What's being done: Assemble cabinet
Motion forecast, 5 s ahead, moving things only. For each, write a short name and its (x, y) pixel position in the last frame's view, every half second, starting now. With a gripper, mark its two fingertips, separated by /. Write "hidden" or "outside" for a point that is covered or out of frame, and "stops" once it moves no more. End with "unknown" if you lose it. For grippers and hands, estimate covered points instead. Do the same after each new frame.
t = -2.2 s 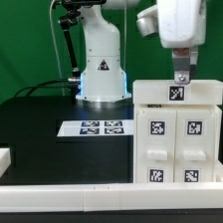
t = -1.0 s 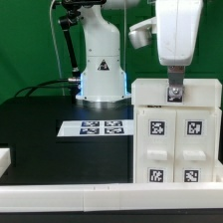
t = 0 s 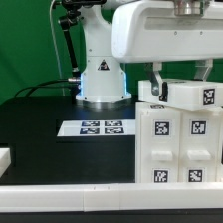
white cabinet top: (181, 94) (182, 94) (177, 94) (184, 90) (185, 91) (182, 93) (179, 96) stops
gripper: (164, 94)/(194, 91) (160, 94)/(199, 93) (160, 93)/(200, 93) (170, 89)/(203, 90) (179, 90)/(197, 91) (181, 92)/(186, 95) (183, 89)/(188, 93) (186, 74)/(198, 72) (178, 76)/(211, 71) (173, 76)/outside (168, 78)/outside

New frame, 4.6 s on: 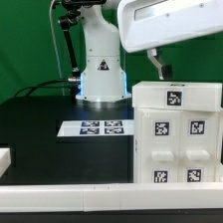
white cabinet top: (177, 96) (177, 96) (177, 96) (177, 96) (177, 96) (176, 97) (175, 97) (180, 97) (183, 97) (178, 97) (178, 96)
gripper: (171, 77)/outside (168, 78)/outside (173, 78)/(218, 70) (177, 82)/(203, 77) (178, 89)/(187, 84) (169, 100)/(179, 95) (164, 100)/(179, 95) (158, 100)/(186, 96) (160, 100)/(198, 98) (162, 100)/(201, 99) (165, 99)/(199, 99)

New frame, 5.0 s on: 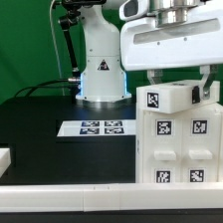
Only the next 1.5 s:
white cabinet top: (178, 96) (181, 95) (181, 94) (174, 96)
white cabinet body with doors: (180, 149) (180, 148) (177, 148) (173, 148)
gripper: (165, 99)/(199, 99) (173, 100)/(192, 101) (183, 98)/(185, 102) (184, 98)/(182, 103)

